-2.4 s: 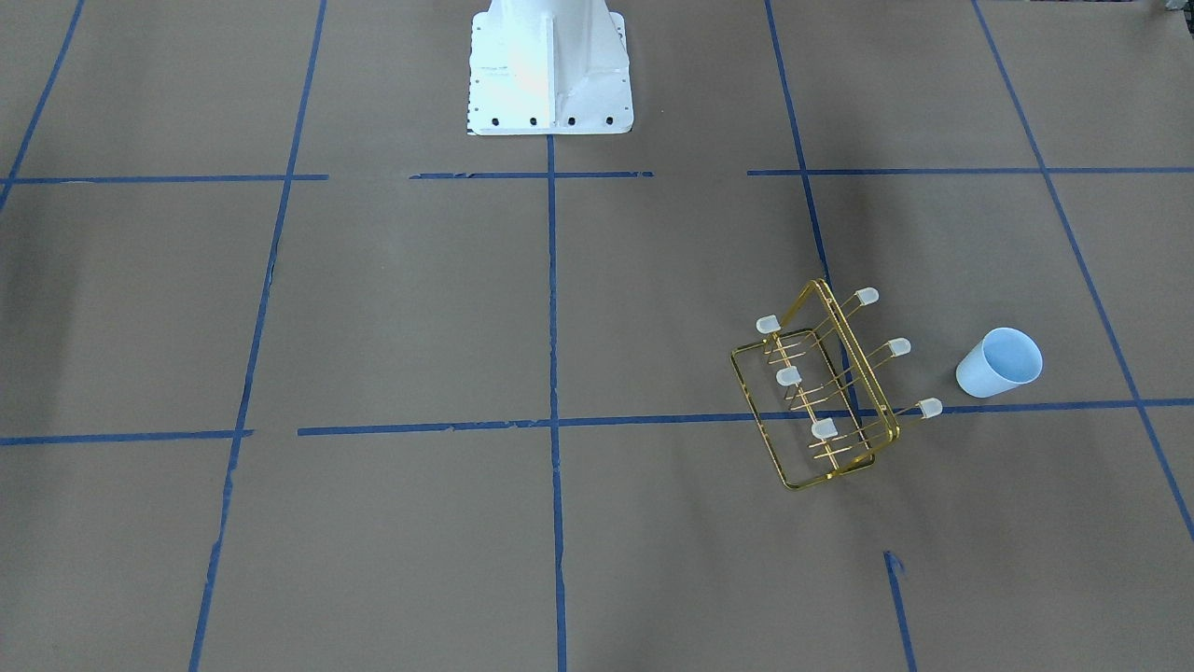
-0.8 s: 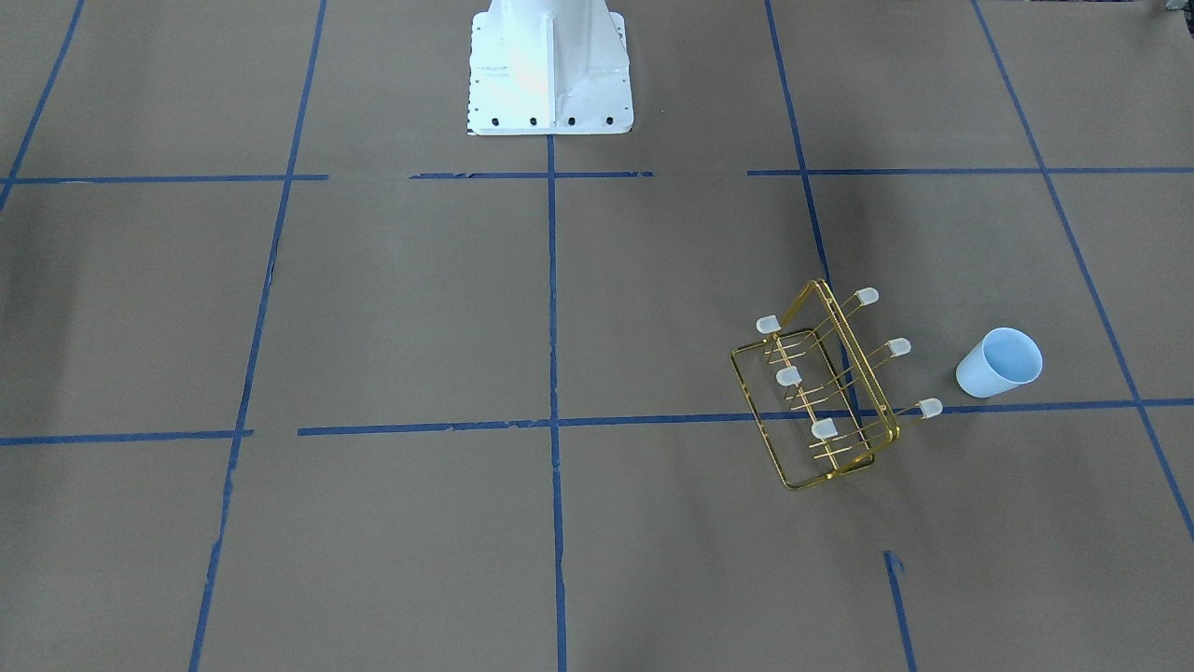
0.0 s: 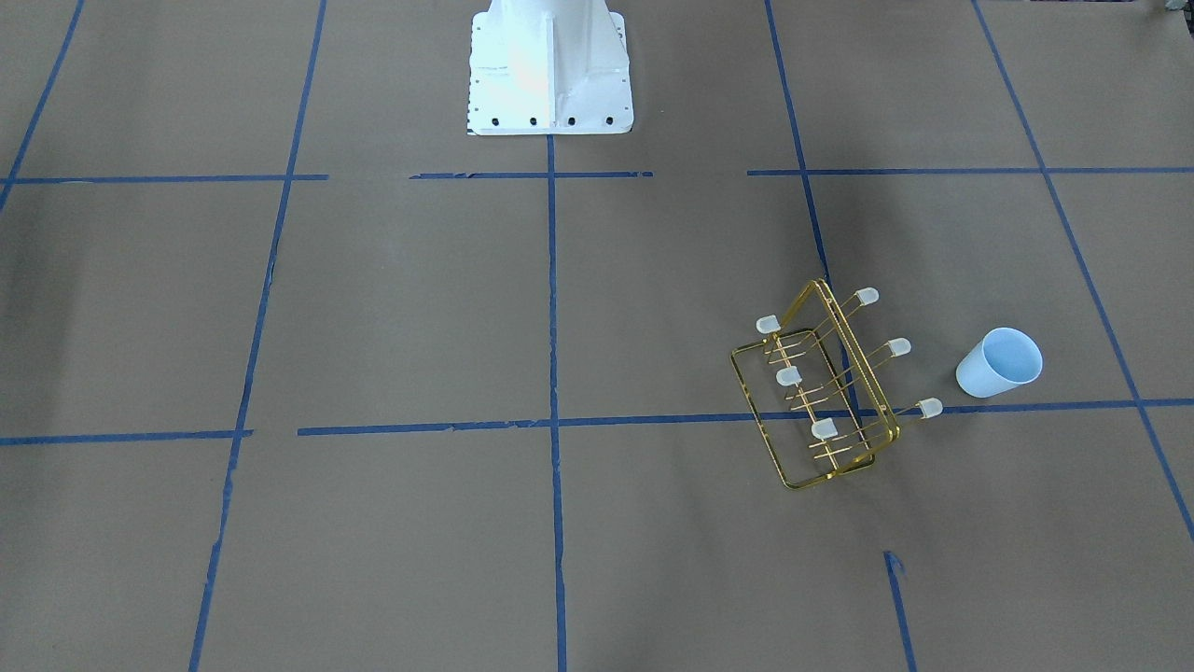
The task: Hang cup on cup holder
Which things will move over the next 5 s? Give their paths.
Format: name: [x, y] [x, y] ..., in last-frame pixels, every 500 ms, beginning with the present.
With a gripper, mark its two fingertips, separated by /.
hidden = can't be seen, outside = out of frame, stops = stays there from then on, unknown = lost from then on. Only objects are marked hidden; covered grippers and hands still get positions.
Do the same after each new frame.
robot's left gripper: outside outside outside outside/[1152, 294] [1166, 306]/[1081, 301] [1110, 296]/[1036, 293] [1109, 292]/[1036, 293] [1097, 302]/[1030, 303] [1068, 306]/[1003, 309] [1043, 325]/[980, 330] [1029, 339]/[966, 344]

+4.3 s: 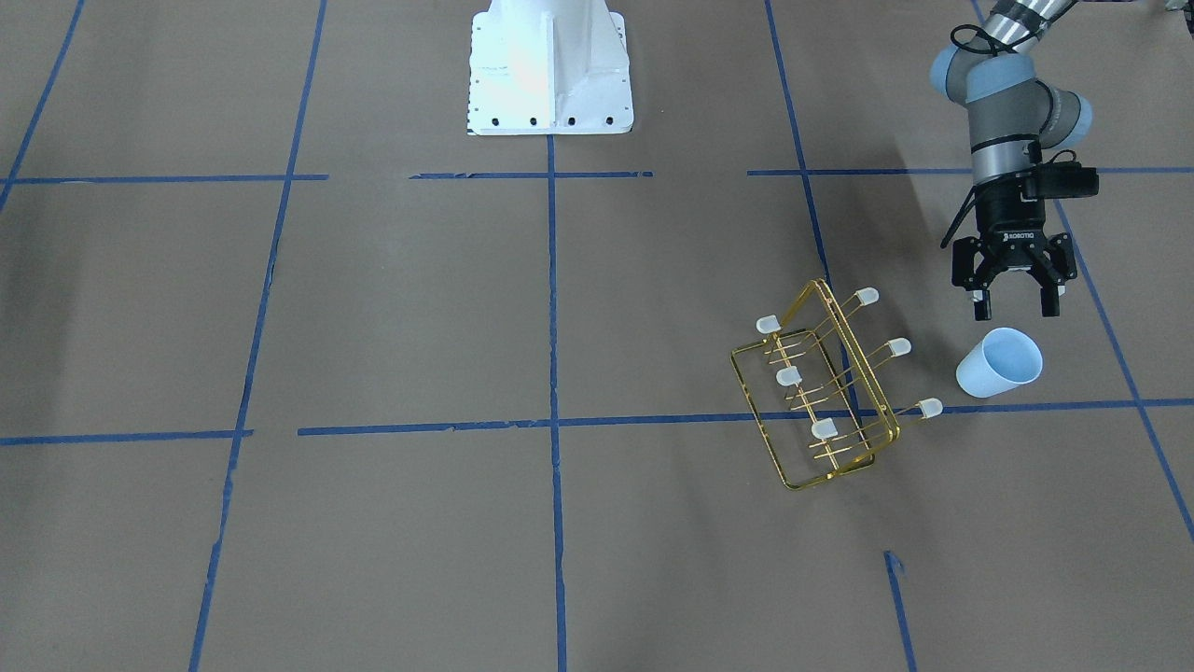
light blue cup: [998, 362] [998, 362] [998, 362] [998, 362] [998, 362] [1001, 365] [1004, 368] [1006, 372] [1008, 371] [1013, 366] [1021, 349]
robot's left gripper: [1050, 318]/[985, 321] [1034, 335]/[971, 340] [1021, 343]/[958, 348] [1017, 350]/[955, 355] [1023, 357]/[961, 363] [1020, 370]/[958, 375] [1023, 384]/[961, 389] [1019, 391]/[960, 396] [1012, 394]/[959, 398] [1007, 396]/[963, 399] [1021, 383]/[975, 385]

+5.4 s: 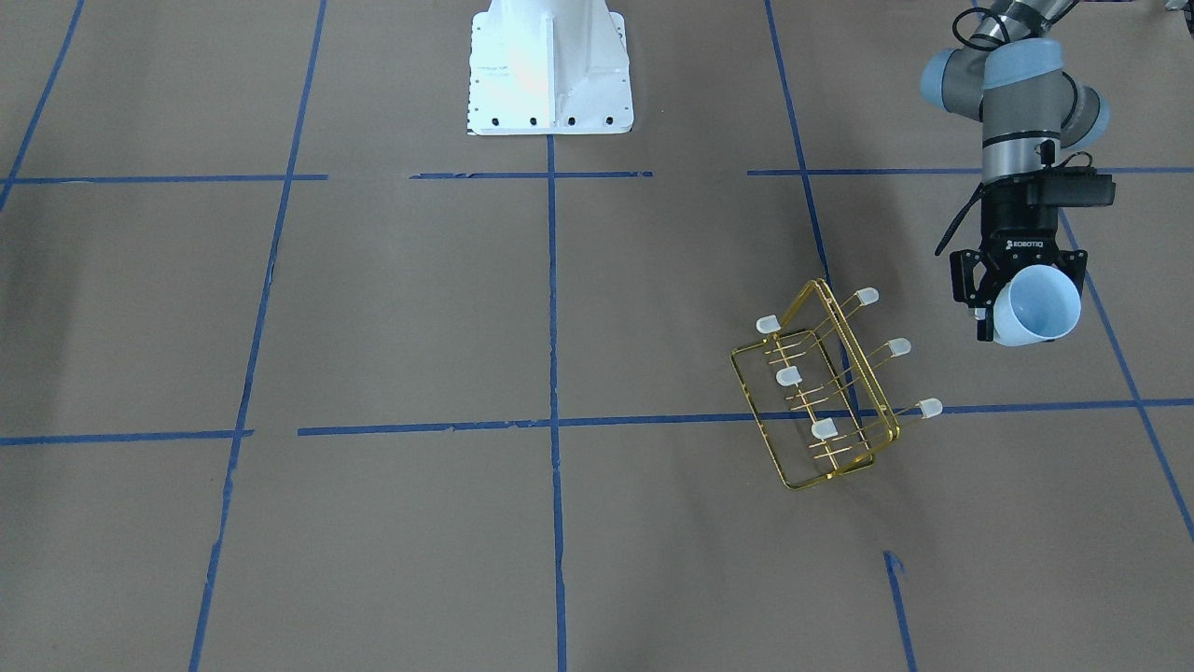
light blue cup: [1035, 306] [1029, 281] [1022, 255] [1015, 232] [1007, 210] [1000, 189] [963, 210] [933, 232] [910, 255] [891, 268] [875, 274]
robot's left gripper: [1043, 343]/[987, 342] [1051, 313]/[986, 316] [1065, 286]/[999, 299] [1085, 246]/[1033, 270] [1065, 211]/[1045, 240] [1037, 179]/[1051, 205] [989, 199]/[1015, 217] [948, 235]/[978, 249] [922, 258]/[953, 271] [907, 265]/[938, 277] [887, 276]/[919, 288]

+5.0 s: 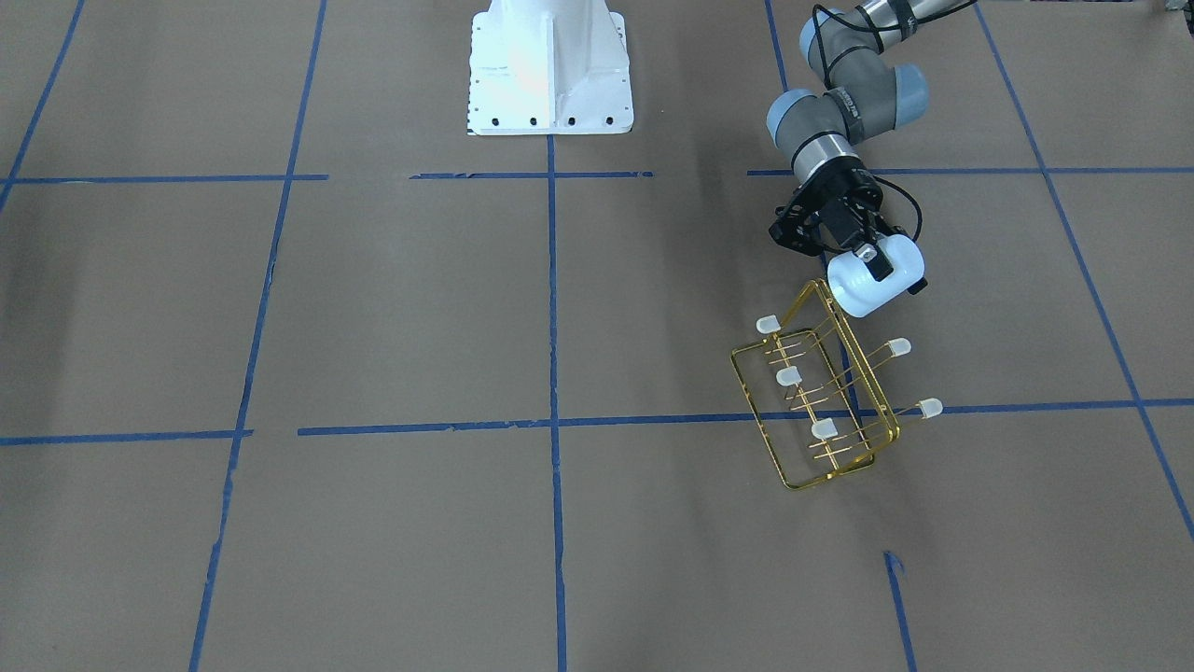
light blue cup: [875, 274] [865, 281] [858, 288] [856, 296] [854, 304] stops
robot's left gripper: [887, 276]/[919, 288] [874, 286]/[906, 297] [864, 286]/[899, 298] [858, 278]/[903, 293] [884, 250]/[923, 272] [963, 213]/[972, 253] [1016, 214]/[973, 264] [1002, 234]/[922, 264] [983, 251]/[896, 254] [984, 275]/[902, 262] [1017, 296]/[940, 276]

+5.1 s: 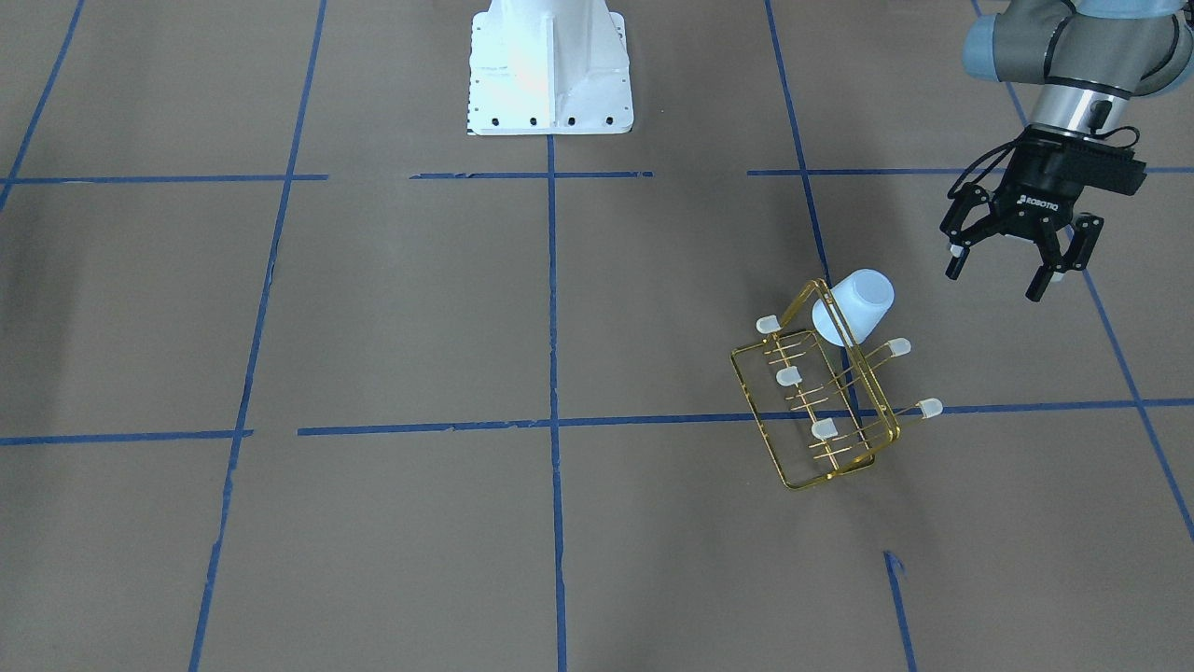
robot's left gripper: [1029, 299]/[953, 279] [1106, 307]/[1028, 290] outside/[1134, 281] outside outside outside outside outside outside stops

